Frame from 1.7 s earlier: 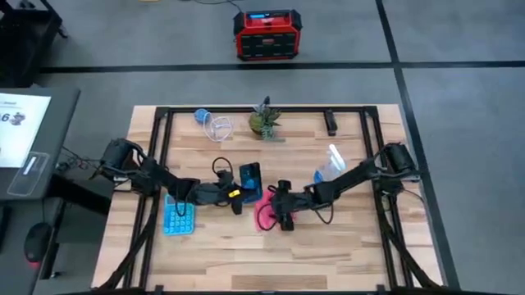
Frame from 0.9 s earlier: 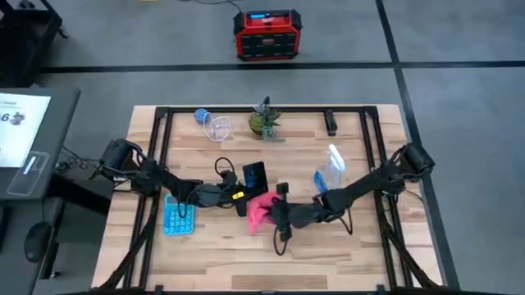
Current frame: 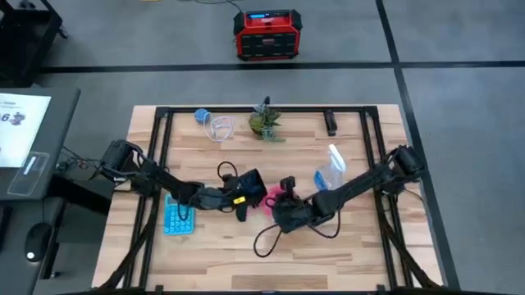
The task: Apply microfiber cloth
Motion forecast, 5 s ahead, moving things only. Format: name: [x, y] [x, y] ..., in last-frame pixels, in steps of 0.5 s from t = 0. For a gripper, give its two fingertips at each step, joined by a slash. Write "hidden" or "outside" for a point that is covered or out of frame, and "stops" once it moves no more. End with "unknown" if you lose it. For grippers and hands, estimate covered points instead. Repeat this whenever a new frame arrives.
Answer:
black smartphone: [253, 188] [258, 191] [262, 194] [266, 197] [265, 200] [264, 194] [265, 193] [266, 191] [266, 187] stops
pink microfiber cloth: [275, 202] [273, 203] [270, 203] [268, 203] [268, 195] [268, 198] [267, 200] [269, 199] [275, 201] [285, 214] [271, 209]
left gripper: [259, 190]/[257, 193] [262, 193]/[260, 195] [265, 195]/[263, 198] [268, 197]/[267, 201] [268, 199]/[267, 202] [269, 195]/[267, 198] [269, 195]/[267, 198] [269, 193]/[267, 196] [269, 190]/[268, 194] stops
right gripper: [269, 202]/[271, 199] [269, 202]/[270, 199] [268, 202]/[270, 199] [267, 202]/[269, 198] [267, 193]/[270, 189] [268, 195]/[271, 192] [267, 199]/[269, 196] [270, 200]/[272, 196] [276, 202]/[278, 199] [282, 212]/[284, 209] [269, 207]/[271, 204]

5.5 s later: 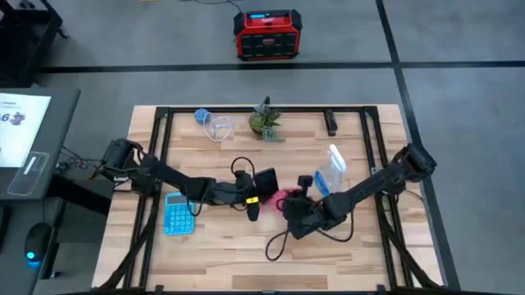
black smartphone: [266, 186] [261, 188] [255, 186] [249, 184] stops
pink microfiber cloth: [279, 202] [287, 206] [282, 212] [278, 217] [277, 219] [277, 218] [289, 241] [286, 232] [278, 213] stops
left gripper: [270, 189]/[268, 193] [266, 193]/[263, 196] [258, 192]/[256, 194] [251, 190]/[248, 192] stops
right gripper: [280, 202]/[282, 199] [284, 207]/[286, 204] [281, 211]/[282, 207] [278, 215]/[278, 211] [277, 221]/[275, 215] [279, 220]/[276, 215] [291, 234]/[288, 232] [289, 221]/[285, 219] [278, 203]/[275, 200] [275, 210]/[272, 200] [275, 214]/[273, 200]

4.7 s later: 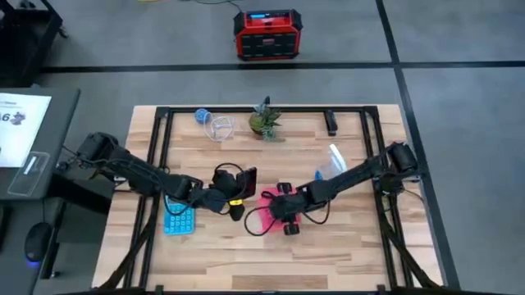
black smartphone: [245, 184] [245, 184] [245, 185] [245, 185] [245, 186] [244, 185] [247, 188] [251, 191] [255, 193] stops
pink microfiber cloth: [278, 211] [279, 209] [281, 207] [282, 206] [279, 206] [277, 208] [270, 199] [260, 190] [258, 194] [260, 194] [263, 186]
left gripper: [248, 190]/[245, 193] [247, 191]/[245, 193] [247, 191]/[245, 194] [247, 192]/[244, 194] [247, 192]/[244, 195] [247, 192]/[244, 194] [250, 193]/[248, 196] [254, 194]/[252, 198] [257, 197]/[255, 200] stops
right gripper: [274, 216]/[271, 202] [276, 213]/[274, 199] [278, 211]/[277, 196] [280, 208]/[281, 193] [275, 215]/[273, 198] [274, 212]/[273, 205] [269, 205]/[270, 201] [260, 196]/[261, 193] [258, 197]/[259, 194] [260, 196]/[262, 193] [263, 189]/[265, 186]

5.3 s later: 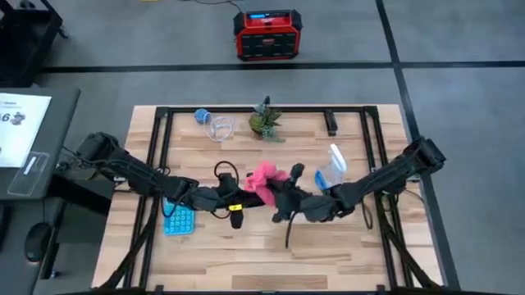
pink microfiber cloth: [265, 182] [262, 189] [259, 196] [254, 193] [259, 197] [272, 204] [263, 214] [264, 200] [275, 186] [267, 183] [256, 189]
right gripper: [265, 184]/[267, 181] [262, 191]/[264, 188] [259, 197]/[260, 194] [255, 195]/[256, 191] [257, 201]/[258, 198] [269, 209]/[271, 206] [263, 215]/[265, 212] [262, 199]/[264, 196] [273, 189]/[276, 186] [270, 189]/[272, 186] [255, 196]/[257, 192]

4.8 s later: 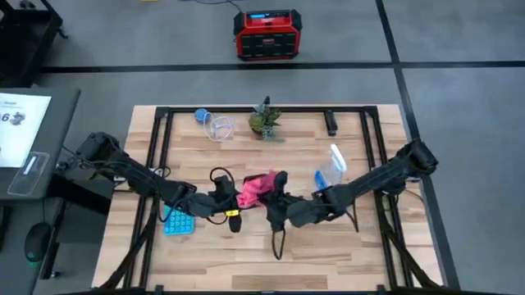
black smartphone: [255, 192] [253, 196] [253, 195] [254, 195] [255, 194] [255, 195] [256, 196] [257, 207] [256, 221] stops
pink microfiber cloth: [256, 189] [255, 188] [251, 190] [256, 182] [270, 186] [296, 208] [322, 229] stops
left gripper: [257, 198]/[255, 202] [256, 201]/[254, 204] [256, 200]/[254, 203] [256, 199]/[255, 203] [257, 200]/[255, 203] [257, 201]/[256, 204] [258, 202]/[256, 206] [257, 214]/[255, 216] [254, 228]/[252, 230] [253, 230]/[252, 229] [254, 229]/[254, 220]
right gripper: [256, 197]/[258, 193] [254, 194]/[256, 191] [249, 196]/[251, 193] [254, 190]/[257, 186] [268, 194]/[270, 190] [293, 213]/[295, 210] [318, 232]/[321, 229] [303, 232]/[299, 222] [283, 224]/[275, 214] [269, 217]/[266, 212] [266, 216]/[264, 212]

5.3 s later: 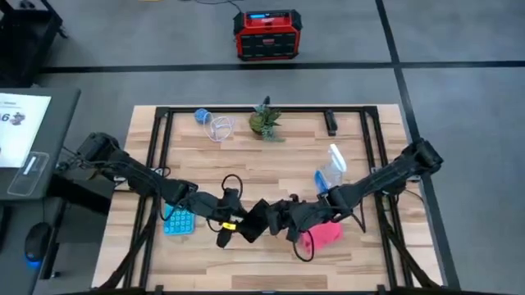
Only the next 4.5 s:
black smartphone: [256, 220] [266, 221] [267, 201] [266, 199] [266, 201] [265, 198] [255, 198] [246, 200] [247, 203] [251, 204]
left gripper: [255, 229]/[256, 216] [253, 217]/[256, 201] [263, 211]/[263, 194] [274, 207]/[270, 194] [273, 204]/[271, 198] [270, 201]/[268, 197] [256, 205]/[252, 199] [244, 210]/[238, 202] [235, 210]/[229, 200] [238, 215]/[229, 204]
right gripper: [264, 216]/[263, 211] [273, 219]/[271, 215] [275, 201]/[273, 197] [275, 199]/[273, 195] [274, 200]/[272, 196] [278, 205]/[272, 190] [293, 218]/[285, 198] [306, 230]/[298, 210] [296, 232]/[289, 215] [275, 217]/[273, 206]

